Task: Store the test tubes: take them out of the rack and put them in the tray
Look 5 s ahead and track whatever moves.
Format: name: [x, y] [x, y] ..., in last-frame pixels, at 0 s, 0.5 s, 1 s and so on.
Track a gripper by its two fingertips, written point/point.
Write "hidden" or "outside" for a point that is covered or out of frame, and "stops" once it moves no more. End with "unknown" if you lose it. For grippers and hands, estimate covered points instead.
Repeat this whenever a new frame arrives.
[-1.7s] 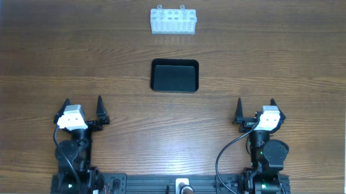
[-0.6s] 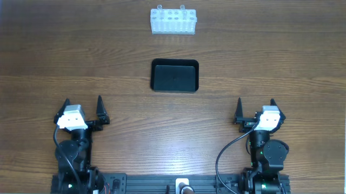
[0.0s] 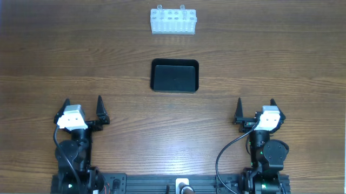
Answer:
left gripper: [68, 98]/[99, 95] [78, 60]/[111, 59] [93, 27]/[125, 28] [123, 14]/[152, 14] [148, 4]/[174, 4] [150, 7]/[175, 7] [151, 10]/[175, 10] [153, 11]/[173, 11] [159, 12]/[167, 12] [158, 12]/[171, 12] [159, 11]/[173, 12]

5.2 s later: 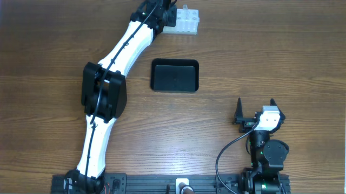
clear glass test tube: hidden hidden hidden hidden hidden [159, 57] [161, 71] [161, 76] [162, 79] stops
left gripper: [162, 12]/[169, 12] [163, 12]/[167, 13] [163, 12]/[167, 13] [160, 5]/[165, 5] [158, 19]/[162, 20] [156, 46]/[161, 46] [158, 60]/[163, 60] [159, 66]/[163, 66] [160, 68]/[164, 68] [160, 66]/[166, 66] [160, 46]/[171, 46]

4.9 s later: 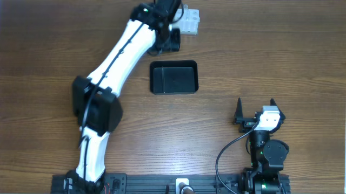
left gripper: [159, 50]/[171, 50] [160, 31]/[172, 32] [160, 13]/[173, 13] [161, 6]/[173, 6] [162, 7]/[171, 7] [163, 7]/[169, 8] [163, 7]/[168, 7] [163, 7]/[167, 7] [163, 7]/[168, 7] outside outside

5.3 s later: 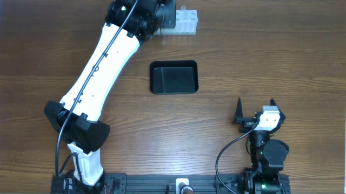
clear glass test tube: [161, 28] [169, 67] [170, 73] [172, 78] [172, 81] [171, 80] [164, 80] stops
left gripper: [158, 18]/[163, 18] [165, 56]/[170, 56] [168, 61]/[172, 61] [169, 67]/[174, 67] [169, 69]/[175, 69] [165, 62]/[177, 62] [151, 43]/[165, 43] [111, 57]/[133, 55] [72, 71]/[102, 67] [57, 90]/[88, 84] [64, 99]/[95, 94]

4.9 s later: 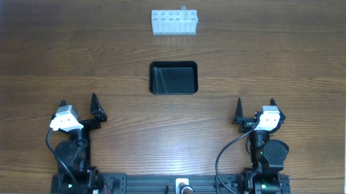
left gripper: [63, 100]/[94, 93] [68, 98]/[99, 95] stops
right gripper: [240, 98]/[272, 98] [240, 98]/[272, 98] [240, 98]/[272, 98] [240, 98]/[272, 98] [246, 101]/[281, 103] [250, 77]/[288, 79] [249, 32]/[290, 33] [188, 28]/[231, 28] [178, 23]/[216, 23] [170, 18]/[203, 18] [170, 16]/[202, 16]

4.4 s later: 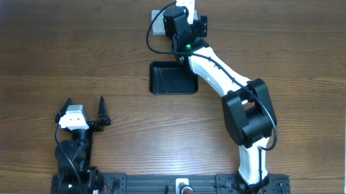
right gripper: [170, 19]/[203, 19] [170, 16]/[202, 16] [170, 13]/[201, 13] [172, 12]/[199, 12] [176, 12]/[194, 12] [180, 13]/[189, 13] [182, 12]/[187, 12] [182, 9]/[187, 9] [182, 7]/[187, 7] [183, 16]/[188, 16] [181, 48]/[186, 48]

